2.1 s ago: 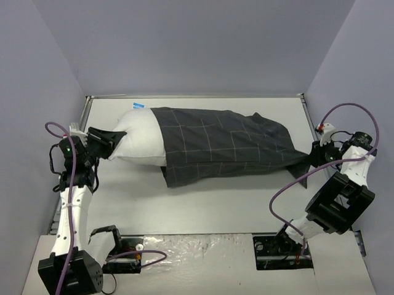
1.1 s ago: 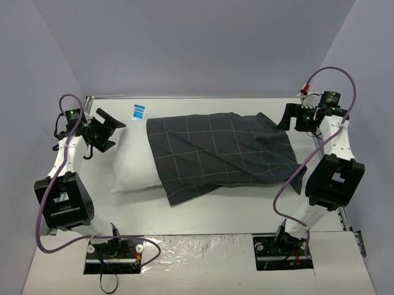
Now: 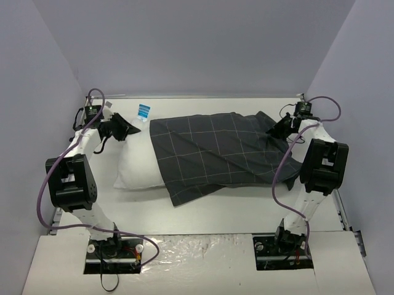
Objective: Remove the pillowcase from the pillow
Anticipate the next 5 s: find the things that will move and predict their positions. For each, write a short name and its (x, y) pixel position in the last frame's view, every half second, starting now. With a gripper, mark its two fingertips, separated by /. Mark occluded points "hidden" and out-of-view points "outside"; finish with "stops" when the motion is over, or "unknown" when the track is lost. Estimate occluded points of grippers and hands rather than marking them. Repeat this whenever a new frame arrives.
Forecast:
white pillow: (199, 152) (201, 144) (202, 131) (182, 144) (174, 146) (176, 147) (177, 149) (177, 145) (177, 145) (176, 149) (176, 150)
dark checked pillowcase: (222, 152) (229, 135) (240, 110) (219, 130) (217, 137) (219, 138) (218, 138) (218, 134) (218, 134) (217, 140) (218, 141)
robot's left gripper: (140, 132)/(141, 131) (130, 137)/(130, 136) (117, 130)/(117, 129) (97, 141)/(97, 140) (106, 140)/(106, 139) (107, 141)/(108, 140) (108, 141)/(108, 140) (116, 145)/(116, 144) (111, 146)/(111, 146) (106, 146)/(106, 145) (106, 146)/(106, 145)
robot's right gripper: (266, 133)/(267, 134) (282, 76)/(283, 76) (334, 20)/(336, 19) (370, 14)/(372, 14) (256, 105)/(274, 100) (250, 165)/(254, 142) (245, 158)/(245, 156) (275, 104)/(276, 103) (277, 109)/(279, 107) (262, 159)/(273, 140) (259, 162)/(268, 145)

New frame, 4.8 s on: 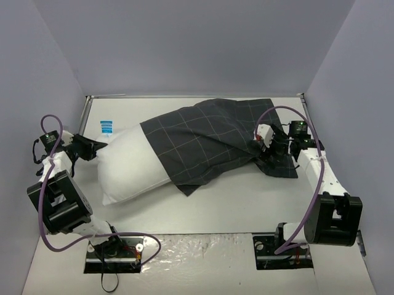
white pillow: (175, 149) (176, 150) (180, 141) (190, 126) (182, 136) (174, 153) (177, 154) (177, 150) (177, 149) (179, 147) (190, 131)
dark checked pillowcase: (217, 140) (220, 141) (229, 120) (245, 85) (238, 99) (238, 141) (241, 150) (241, 152) (240, 151) (239, 147) (242, 115)
robot's left gripper: (106, 146)/(106, 145) (106, 146)/(106, 145) (110, 147)/(110, 146) (117, 145)/(118, 144) (116, 146)/(116, 145) (112, 140)/(112, 139) (117, 128)/(117, 127) (121, 116)/(121, 116) (121, 113)/(121, 113) (121, 115)/(121, 115) (116, 121)/(117, 120)
robot's right gripper: (261, 162)/(270, 142) (266, 155)/(267, 154) (292, 91)/(293, 90) (326, 17)/(328, 16) (300, 41)/(301, 40) (263, 159)/(271, 150) (258, 112)/(280, 111) (256, 120)/(271, 134) (249, 122)/(259, 137) (248, 118)/(249, 119) (264, 59)/(265, 59)

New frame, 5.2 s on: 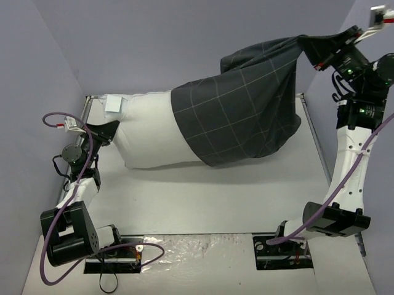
white pillow: (194, 126) (193, 130) (182, 138) (169, 153) (169, 152) (169, 152) (169, 151) (166, 149) (170, 158) (172, 165) (172, 163)
dark checked pillowcase: (243, 104) (259, 109) (265, 114) (245, 143) (239, 148) (238, 147) (239, 145) (263, 121) (270, 109) (277, 96) (281, 89)
robot's left gripper: (115, 121)/(116, 120) (103, 131)/(104, 130) (101, 138)/(101, 137) (97, 140)/(98, 139) (96, 142)/(97, 141) (97, 144)/(97, 143) (98, 144)/(98, 143) (103, 148)/(103, 148) (103, 150)/(103, 150) (104, 146)/(104, 145) (106, 143)/(106, 142)
robot's right gripper: (298, 39)/(299, 38) (335, 26)/(335, 26) (343, 25)/(344, 25) (247, 113)/(248, 113) (264, 161)/(265, 159) (247, 164)/(257, 145) (241, 168)/(242, 167) (291, 88)/(293, 88) (300, 47)/(302, 46) (303, 37)/(304, 37) (320, 5)/(321, 4)

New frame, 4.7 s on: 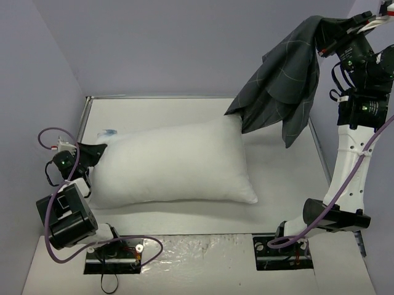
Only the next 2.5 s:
white pillow: (172, 163) (171, 162) (169, 159) (167, 157) stops
dark checked pillowcase: (282, 83) (281, 94) (272, 131) (267, 155) stops
robot's left gripper: (104, 145)/(104, 144) (107, 141)/(107, 140) (100, 137)/(100, 136) (94, 123)/(106, 108) (102, 119)/(122, 110) (119, 129)/(140, 126)
robot's right gripper: (312, 17)/(313, 17) (320, 4)/(322, 4) (273, 103)/(275, 103) (264, 133)/(284, 127) (283, 114)/(310, 111) (293, 114)/(322, 116)

